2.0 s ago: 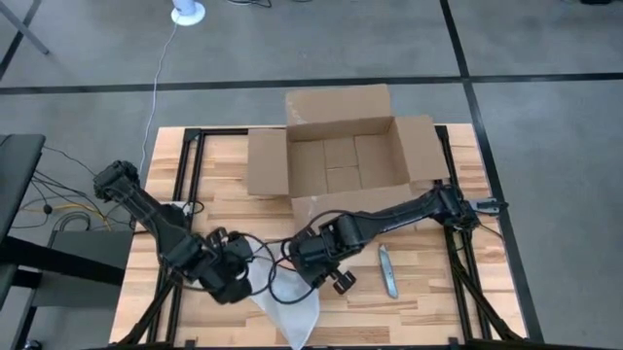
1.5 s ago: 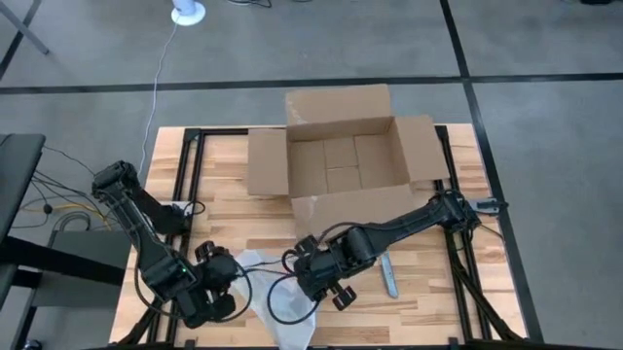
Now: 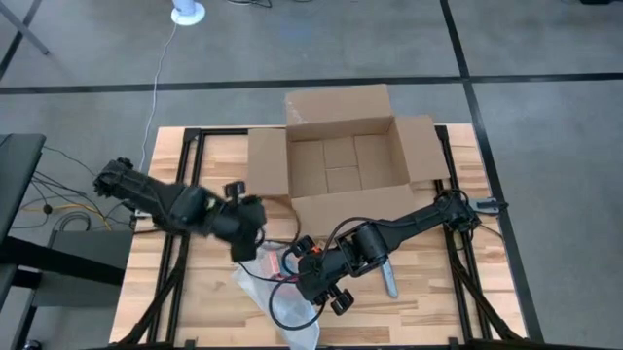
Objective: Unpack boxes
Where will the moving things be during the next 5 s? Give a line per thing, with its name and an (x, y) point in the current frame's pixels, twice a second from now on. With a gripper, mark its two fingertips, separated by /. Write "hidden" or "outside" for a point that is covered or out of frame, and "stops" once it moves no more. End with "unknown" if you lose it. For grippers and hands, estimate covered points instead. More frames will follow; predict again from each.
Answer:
white mesh zipper pouch: (281, 292) (281, 292) (282, 291) (281, 284) (277, 264) stops
left gripper: (256, 244)/(263, 232) (270, 249)/(276, 236) (268, 246)/(270, 243) (248, 247)/(249, 245) (229, 244)/(229, 244) (224, 251)/(224, 251) stops
right gripper: (295, 279)/(295, 279) (295, 280)/(295, 280) (296, 283)/(296, 283) (302, 288)/(302, 288) (298, 268)/(298, 268) (298, 267)/(298, 265) (305, 256)/(303, 245) (289, 234)/(286, 221) (275, 221)/(273, 215) (279, 210)/(276, 207) (282, 203)/(277, 198)

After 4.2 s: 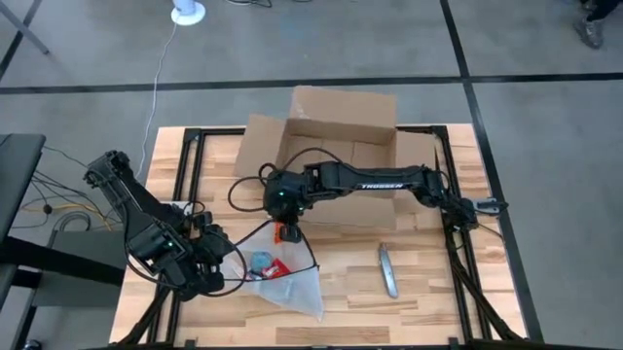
right gripper: (274, 221)/(273, 218) (283, 204)/(279, 199) (278, 206)/(274, 201) (270, 213)/(265, 208) (267, 216)/(263, 212) (267, 217)/(264, 214) (275, 206)/(273, 202) (289, 187)/(286, 181) (306, 165)/(302, 158) (339, 136)/(332, 130) (337, 151)/(332, 143)

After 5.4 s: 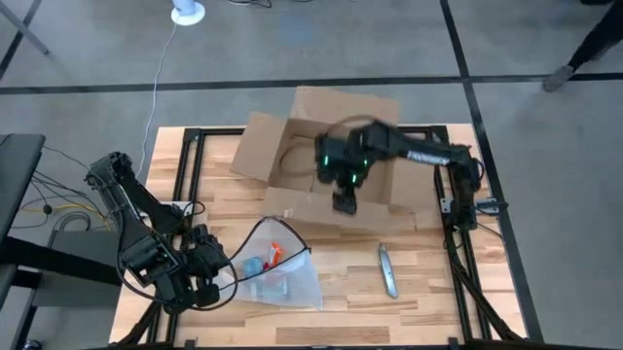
white mesh zipper pouch: (272, 265) (272, 265) (272, 265) (272, 266) (276, 262) (287, 252) (291, 264) (290, 264) (292, 268) stops
left gripper: (219, 263)/(219, 263) (221, 263)/(221, 263) (221, 263)/(221, 263) (221, 263)/(221, 263) (231, 255)/(231, 255) (259, 231)/(260, 227) (256, 242)/(261, 224) (283, 238)/(298, 225) (309, 246)/(325, 236) (319, 268)/(334, 259) (319, 284)/(335, 275)
right gripper: (327, 182)/(325, 170) (312, 257)/(311, 243) (288, 264)/(286, 251) (287, 258)/(286, 253) (298, 247)/(298, 245) (309, 258)/(309, 256) (311, 264)/(311, 262) (311, 268)/(311, 266) (314, 275)/(314, 273) (316, 279)/(316, 277) (316, 281)/(316, 279)

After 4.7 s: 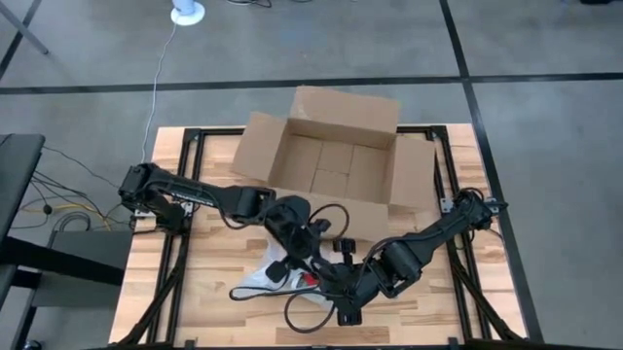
white mesh zipper pouch: (294, 271) (294, 272) (295, 276) (299, 278) stops
left gripper: (318, 279)/(335, 270) (320, 288)/(336, 278) (319, 286)/(329, 279) (309, 270)/(314, 267) (295, 258)/(300, 252) (298, 252)/(310, 245) (320, 265)/(333, 255) (324, 281)/(338, 269) (324, 292)/(338, 280) (321, 289)/(329, 283) (318, 284)/(322, 281)

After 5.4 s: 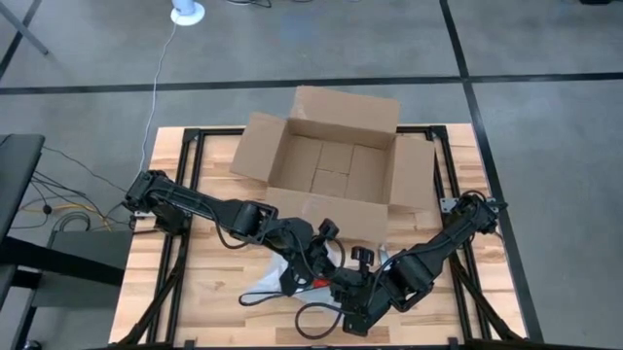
left gripper: (316, 281)/(318, 279) (313, 277)/(315, 275) (309, 272)/(311, 270) (308, 273)/(310, 271) (304, 275)/(306, 273) (304, 277)/(305, 275) (302, 279)/(304, 277) (299, 279)/(301, 277) (301, 273)/(303, 271) (302, 267)/(304, 265) (302, 262)/(304, 260)
right gripper: (322, 277)/(322, 273) (324, 280)/(325, 275) (322, 274)/(326, 266) (312, 259)/(319, 248) (305, 259)/(311, 247) (301, 260)/(307, 248) (313, 260)/(318, 250) (331, 262)/(332, 253) (324, 250)/(327, 240) (313, 241)/(319, 229) (305, 240)/(313, 229)

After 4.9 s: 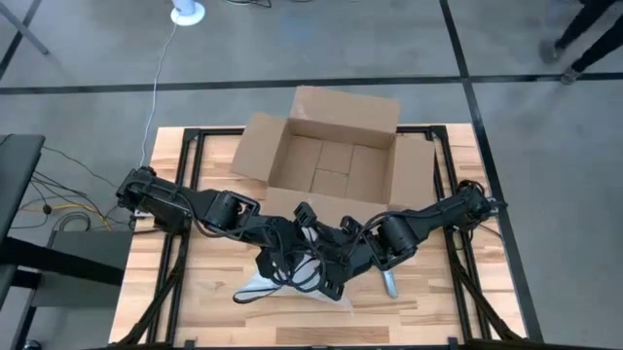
left gripper: (302, 262)/(304, 260) (301, 264)/(303, 262) (298, 265)/(300, 263) (294, 266)/(296, 264) (300, 265)/(302, 263) (303, 266)/(305, 264) (303, 265)/(305, 263) (295, 265)/(298, 260) (286, 266)/(290, 256) (277, 266)/(282, 253) (278, 286)/(290, 267)
right gripper: (306, 239)/(313, 227) (301, 246)/(308, 236) (302, 250)/(307, 242) (306, 256)/(310, 251) (308, 256)/(311, 252) (306, 255)/(309, 251) (306, 254)/(309, 250) (309, 258)/(312, 254) (313, 263)/(315, 260) stops

